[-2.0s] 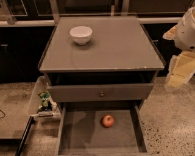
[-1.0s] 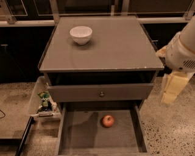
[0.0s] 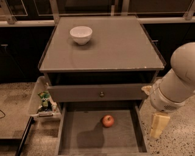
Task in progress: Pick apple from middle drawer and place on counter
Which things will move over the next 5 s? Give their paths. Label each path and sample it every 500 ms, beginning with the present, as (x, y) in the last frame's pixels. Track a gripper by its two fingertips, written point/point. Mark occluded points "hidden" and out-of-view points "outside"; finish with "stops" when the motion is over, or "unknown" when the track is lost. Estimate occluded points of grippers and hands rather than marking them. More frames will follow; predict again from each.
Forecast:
robot gripper: (142, 88)/(153, 139) (138, 94)/(146, 142) (134, 97)/(139, 142) (130, 100)/(133, 141) (128, 102)/(129, 140) (126, 103)/(125, 138) (124, 105)/(124, 139) (122, 106)/(123, 139) (118, 108)/(120, 139) (114, 109)/(117, 139) (110, 110)/(113, 137)

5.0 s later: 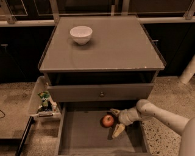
red apple: (108, 121) (108, 121) (108, 121) (107, 122) (107, 122) (108, 121) (112, 120) (120, 121) (124, 118) (126, 114) (135, 100)
robot gripper: (110, 110)/(113, 137) (107, 111)/(110, 136) (105, 114)/(107, 134) (104, 116)/(105, 131) (104, 117)/(105, 129) (105, 117)/(106, 129) (110, 114)/(110, 128) (117, 114)/(117, 130) (121, 110)/(121, 128) (123, 105)/(124, 124) (131, 91)/(132, 111)

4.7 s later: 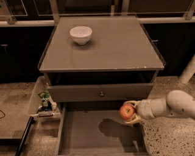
red apple: (127, 112) (139, 94) (146, 76) (144, 75) (136, 66) (124, 53) (118, 48) (116, 47) (118, 48) stops
robot gripper: (124, 103)/(125, 123) (134, 85)/(136, 106) (140, 66)/(142, 89) (138, 64)/(141, 87) (130, 56)/(134, 78) (117, 44)/(124, 65) (112, 40)/(118, 59) (110, 40)/(116, 58) (112, 42)/(117, 58) (112, 42)/(117, 58) (111, 37)/(118, 60)

